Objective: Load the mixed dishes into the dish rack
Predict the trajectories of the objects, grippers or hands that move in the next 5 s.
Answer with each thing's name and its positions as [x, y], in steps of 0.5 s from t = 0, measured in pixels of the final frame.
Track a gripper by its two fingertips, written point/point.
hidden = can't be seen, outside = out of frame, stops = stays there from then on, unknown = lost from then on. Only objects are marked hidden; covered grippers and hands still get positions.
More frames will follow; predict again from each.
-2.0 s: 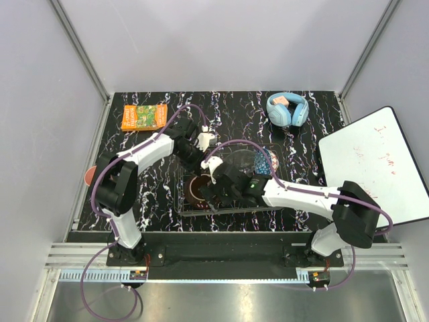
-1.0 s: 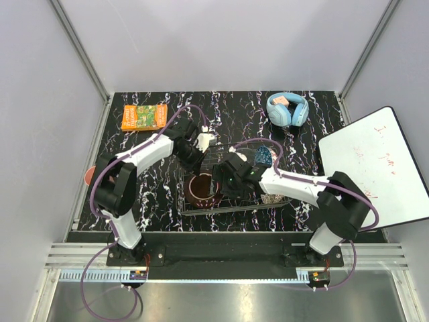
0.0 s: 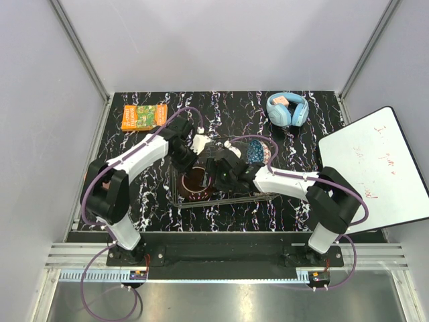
dark red-brown dish: [197, 184] [202, 186] [203, 186] [203, 187] [199, 186] [188, 186] [183, 185] stops
robot's left gripper: [189, 176]/[189, 176] [195, 173]/[195, 173] [216, 180]/[216, 180] [222, 186]/[222, 187] [216, 191]/[216, 191] [204, 188]/[204, 188] [189, 171]/[191, 172] [160, 174]/[167, 173] [162, 182]/[165, 180] [161, 184]/[164, 181] [166, 182]/[168, 179]
robot's right gripper: [202, 184]/[222, 189] [209, 185]/[229, 183] [214, 170]/[234, 165] [222, 169]/[241, 164] [227, 175]/[246, 170] [232, 180]/[252, 176] [236, 181]/[257, 176] [236, 179]/[256, 173] [232, 175]/[253, 169] stops

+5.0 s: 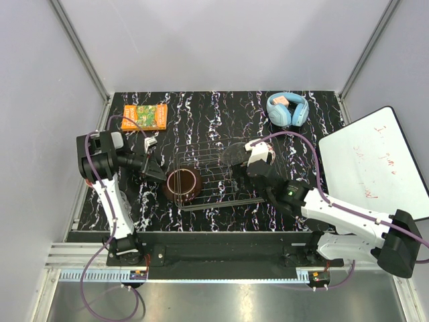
wire dish rack: [229, 173] [229, 173] [229, 173] [229, 173] [229, 173] [229, 173] [231, 173] [230, 171] [222, 162] [223, 160] [227, 157]
dark red-brown dish: [182, 184] [182, 184] [179, 185] [175, 187] [173, 188] [173, 188] [173, 188] [172, 188] [163, 187] stops
blue patterned bowl: [259, 156] [259, 156] [259, 156] [259, 156] [259, 156] [259, 156] [261, 156] [260, 152] [244, 139] [244, 137] [251, 135]
red and white patterned bowl: [267, 156] [267, 156] [267, 156] [267, 156] [267, 156] [267, 156] [269, 155] [268, 151] [251, 137] [251, 135] [258, 133]
brown and white patterned bowl: hidden hidden hidden hidden [271, 182] [271, 182] [272, 182] [272, 178] [259, 161] [259, 159] [265, 157]
clear glass plate: [237, 156] [237, 156] [237, 156] [237, 156] [237, 156] [237, 156] [238, 156] [238, 153] [224, 143] [224, 140] [230, 137]
robot's left gripper: [166, 182]/[168, 179] [169, 179]/[169, 178] [168, 179]/[168, 178] [155, 175]/[155, 175] [156, 177]/[157, 176] [169, 164]/[170, 165] [178, 164]/[179, 164] [181, 177]/[182, 176] [171, 179]/[172, 179] [171, 178]/[174, 177] [177, 167]/[180, 167]
robot's right gripper: [233, 175]/[254, 169] [233, 175]/[255, 169] [234, 176]/[256, 170] [234, 176]/[256, 170] [229, 179]/[250, 172] [211, 196]/[227, 183] [211, 220]/[224, 207] [210, 222]/[222, 211] [216, 198]/[229, 191] stops

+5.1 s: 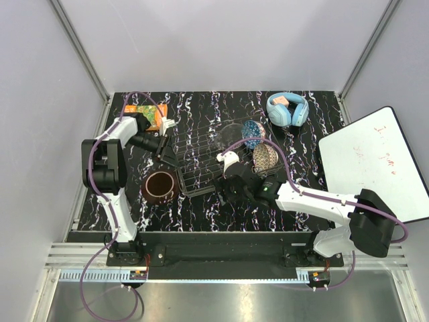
wire dish rack: [228, 156] [235, 149] [238, 145] [238, 144] stops
dark red-brown dish: [160, 187] [160, 187] [160, 187] [160, 187] [160, 187] [162, 189] [167, 196] [173, 201] stops
blue patterned bowl: [251, 135] [260, 132] [266, 130] stops
red and white patterned bowl: [259, 133] [268, 130] [273, 129] stops
brown and white patterned bowl: [265, 157] [272, 155] [275, 153] [275, 153] stops
clear glass plate: [231, 137] [240, 132] [245, 129] stops
robot's left gripper: [178, 167]/[181, 166] [186, 154]/[189, 154] [186, 129]/[190, 129] [148, 160]/[156, 161] [144, 175]/[152, 176] [156, 172]/[163, 174] [157, 184]/[164, 185] [166, 186]/[172, 188] [167, 186]/[173, 188] [173, 184]/[179, 187] [176, 182]/[181, 186]
robot's right gripper: [216, 195]/[230, 188] [217, 194]/[231, 186] [207, 191]/[221, 183] [196, 200]/[211, 186] [195, 211]/[208, 196] [197, 215]/[208, 195] [193, 219]/[200, 196] [189, 222]/[194, 199] [184, 220]/[188, 200] [178, 219]/[183, 202] [170, 216]/[172, 207]

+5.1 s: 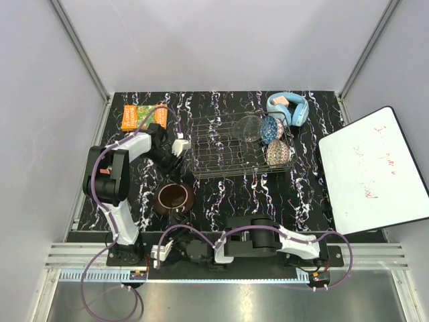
wire dish rack: [241, 144] [241, 144] [243, 146] [244, 146] [244, 146] [244, 146] [244, 146] [243, 146] [231, 154] [226, 162] [225, 165]
dark red-brown dish: [174, 199] [176, 197] [178, 203] [178, 206] [178, 200] [162, 173] [244, 129] hidden hidden hidden hidden
brown and white patterned bowl: [278, 153] [278, 153] [280, 153] [281, 153] [282, 153] [282, 153] hidden [281, 154] [268, 163] [264, 175] [263, 179]
clear glass plate: [248, 129] [248, 129] [250, 129] [251, 129] [251, 129] [251, 129] hidden [250, 130] [236, 135] [233, 145] [233, 149]
robot's left gripper: [176, 182]/[181, 186] [178, 180]/[182, 184] [177, 190]/[181, 193] [176, 190]/[180, 193] [155, 162]/[169, 167] [151, 152]/[167, 156] [181, 145]/[197, 148] [185, 155]/[201, 159] [173, 167]/[185, 173] [169, 174]/[176, 180] [166, 175]/[176, 184]
robot's right gripper: [170, 216]/[172, 208] [174, 214]/[174, 213] [184, 201]/[185, 195] [186, 200]/[186, 199] [188, 196]/[187, 195] [176, 175]/[179, 171] [261, 142]/[265, 138] [276, 136]/[278, 132] [264, 151]/[265, 147] [259, 159]/[259, 155] [253, 167]/[253, 163]

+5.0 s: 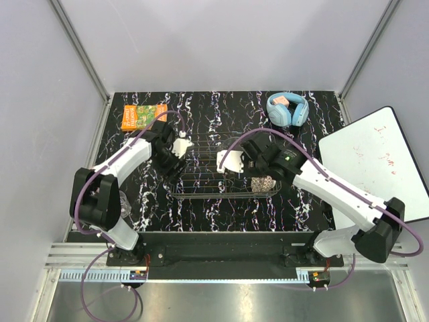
pink cup: hidden [101, 182] [101, 182] [101, 182] [101, 182] [101, 182] [101, 182] [102, 184] [103, 184] [104, 182] [110, 173]
robot's left gripper: [165, 175]/[175, 185] [157, 170]/[172, 184] [157, 171]/[172, 184] [157, 172]/[172, 185] [157, 172]/[172, 185] [157, 172]/[171, 184] [154, 169]/[169, 183] [103, 161]/[127, 171] [95, 174]/[117, 177] [107, 181]/[121, 183] [120, 168]/[122, 168]
robot's right gripper: [253, 168]/[253, 164] [250, 169]/[250, 165] [248, 164]/[248, 160] [246, 164]/[246, 160] [248, 166]/[248, 163] [247, 169]/[247, 162] [246, 171]/[250, 147] [237, 164]/[254, 142] [231, 167]/[246, 154] [225, 165]/[238, 154] [213, 168]/[232, 153]

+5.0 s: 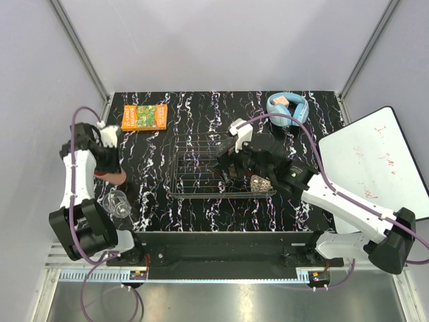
pink cup: [109, 174] [145, 134] [162, 147] [165, 148] [170, 149] [170, 149] [173, 133] [200, 143] [202, 154] [199, 154] [198, 153]
robot's left gripper: [120, 172]/[121, 172] [147, 140]/[148, 140] [161, 151]/[161, 151] [162, 151]/[163, 152] [169, 154]/[169, 155] [169, 154]/[169, 154] [144, 142]/[151, 149] [126, 157]/[142, 163] [128, 169]/[145, 175] stops
robot's right gripper: [214, 168]/[233, 153] [190, 158]/[202, 153] [181, 148]/[183, 149] [184, 154]/[190, 152] [179, 156]/[179, 158] [175, 152]/[175, 153] [176, 139]/[186, 135] [197, 148]/[211, 139] [196, 152]/[208, 141] [193, 156]/[204, 144] [192, 159]/[203, 147]

